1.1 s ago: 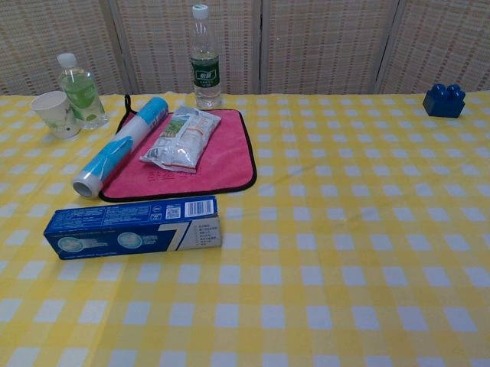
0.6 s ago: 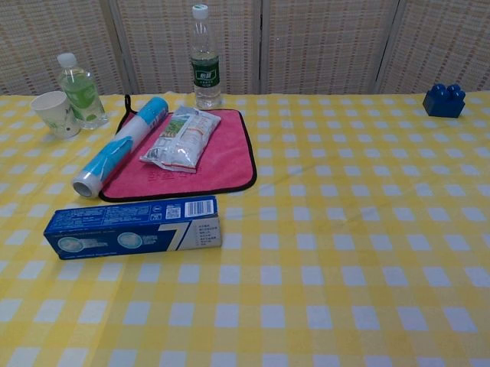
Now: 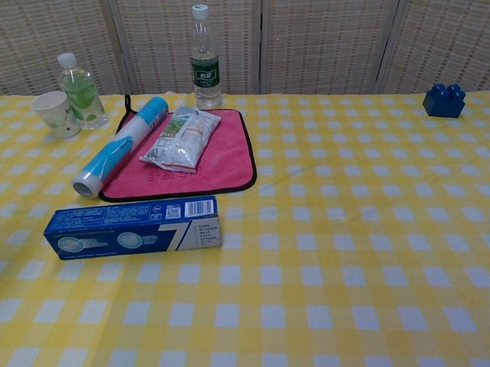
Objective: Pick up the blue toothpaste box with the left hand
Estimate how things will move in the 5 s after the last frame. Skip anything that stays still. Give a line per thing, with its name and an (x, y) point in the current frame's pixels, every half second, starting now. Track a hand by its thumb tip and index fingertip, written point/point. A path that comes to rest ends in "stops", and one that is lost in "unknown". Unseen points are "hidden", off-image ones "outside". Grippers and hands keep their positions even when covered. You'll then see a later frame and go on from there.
blue toothpaste box: (135, 228) (135, 228) (135, 228) (135, 228) (134, 228) (117, 209) (92, 173) (73, 135) (53, 98) (23, 76) (39, 94)
white floral toothpaste tube: hidden hidden hidden hidden hidden hidden hidden (113, 169) (123, 159) (121, 152) (113, 154)
left robot hand: outside (35, 213)/(95, 135) (72, 240)/(135, 167) (81, 248)/(136, 190) (87, 249)/(130, 205) (76, 228)/(111, 189) (52, 185)/(89, 146) (33, 139)/(75, 94) (15, 100)/(49, 44) (0, 75)/(10, 13) (6, 91)/(25, 30)

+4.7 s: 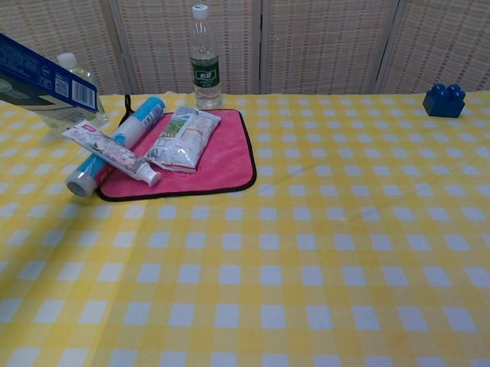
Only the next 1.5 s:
blue toothpaste box: (11, 73) (58, 108) (127, 173) (120, 222)
left robot hand: (0, 74)/(0, 11) (11, 102)/(42, 43) (93, 174)/(129, 125) (89, 202)/(152, 127)

